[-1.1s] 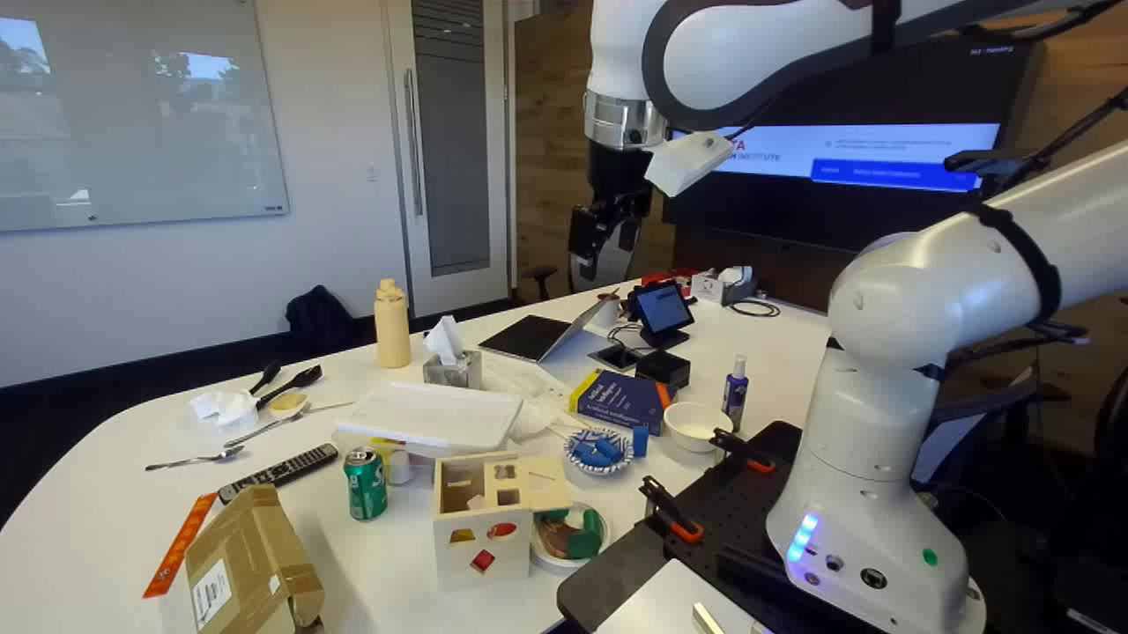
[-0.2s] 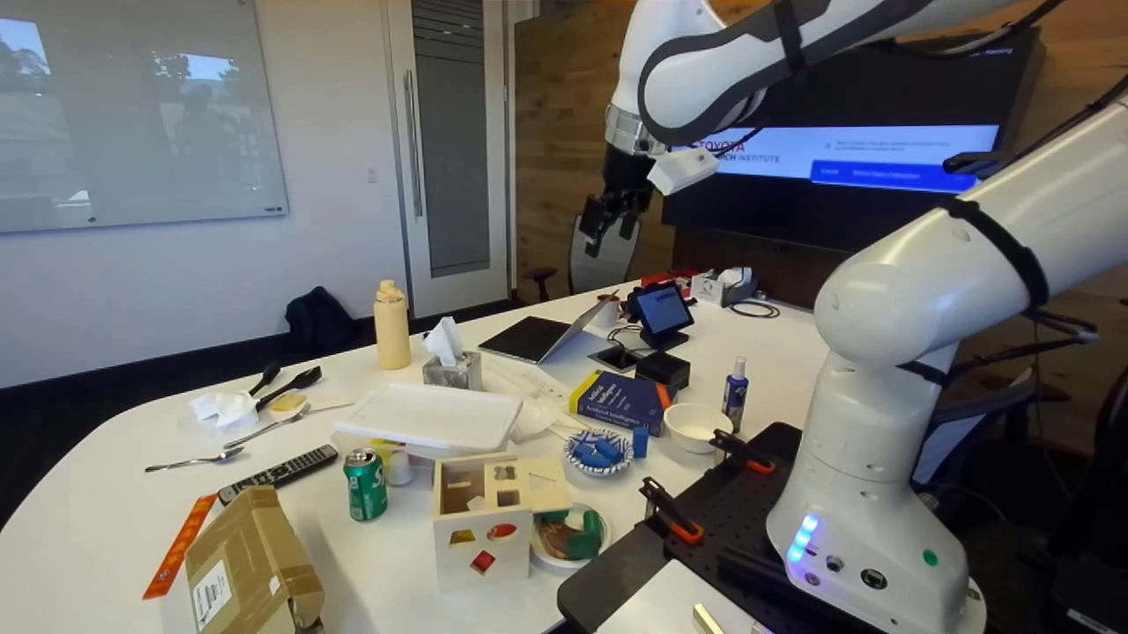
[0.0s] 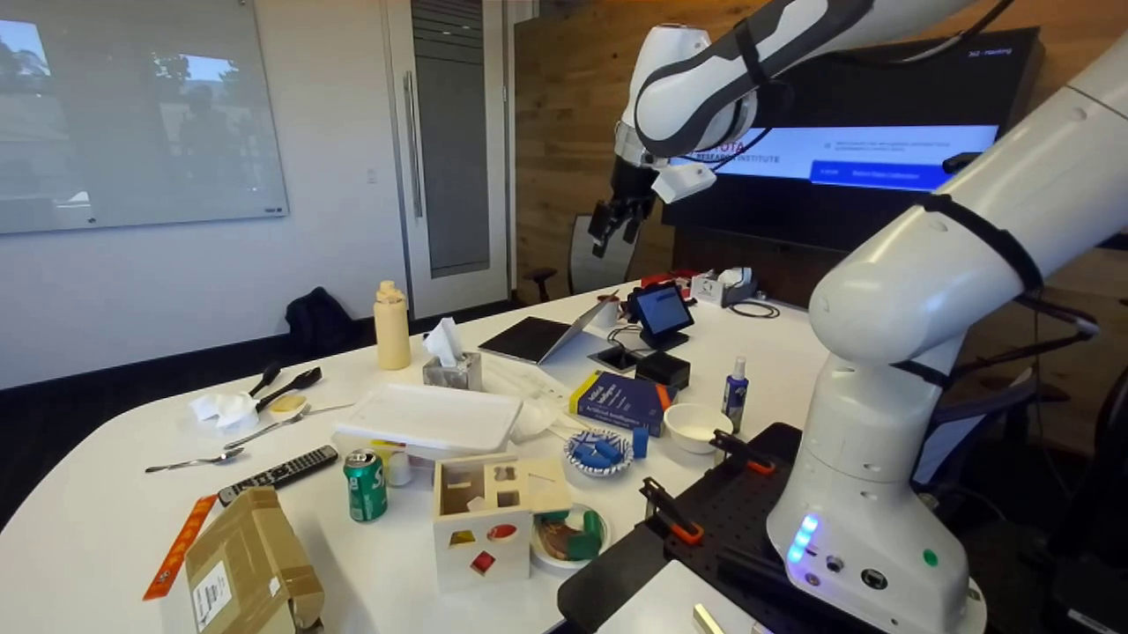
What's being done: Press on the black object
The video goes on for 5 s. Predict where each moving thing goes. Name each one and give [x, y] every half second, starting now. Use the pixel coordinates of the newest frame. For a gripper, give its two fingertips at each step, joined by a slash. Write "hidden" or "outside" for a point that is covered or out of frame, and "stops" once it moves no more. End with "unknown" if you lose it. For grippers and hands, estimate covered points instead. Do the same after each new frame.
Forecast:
gripper: [625, 240]/[597, 253] [631, 260]/[607, 269] [632, 283]/[610, 291] [654, 320]/[635, 328] [652, 348]/[646, 351] [644, 354]/[644, 354] [647, 353]/[647, 353] [647, 354]/[647, 354] [653, 351]/[653, 351] [657, 363]/[657, 363] [657, 367]/[656, 367]

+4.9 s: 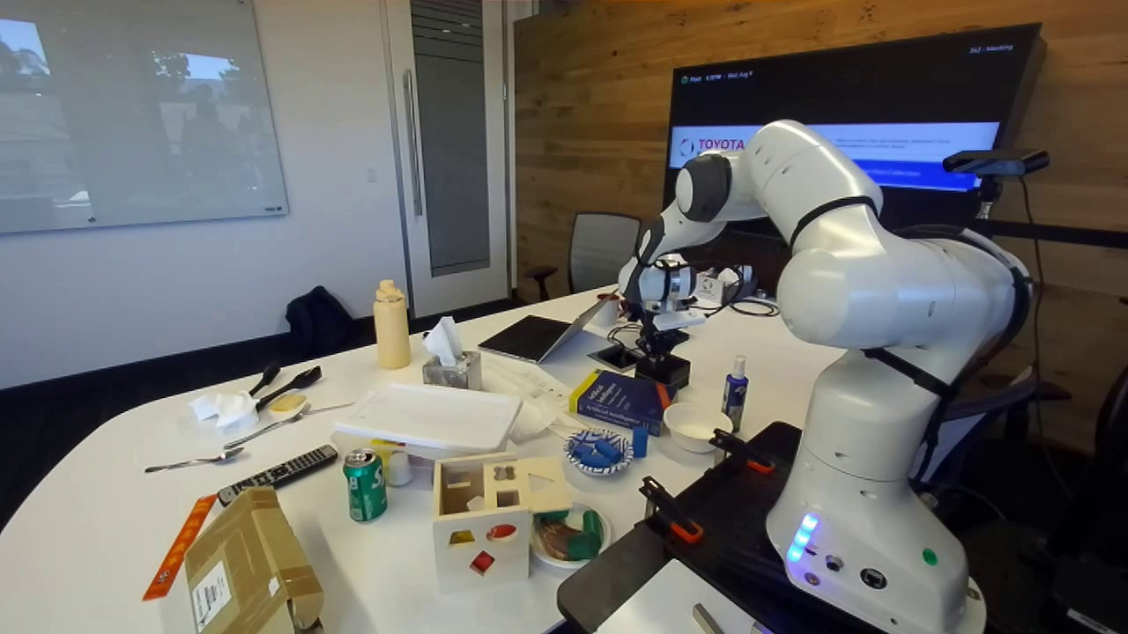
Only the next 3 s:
gripper: [657, 368]/[656, 368] [657, 364]/[657, 364] [659, 366]/[658, 366] [659, 367]/[659, 367] [659, 364]/[658, 364] [656, 345]/[650, 346] [663, 330]/[640, 332]

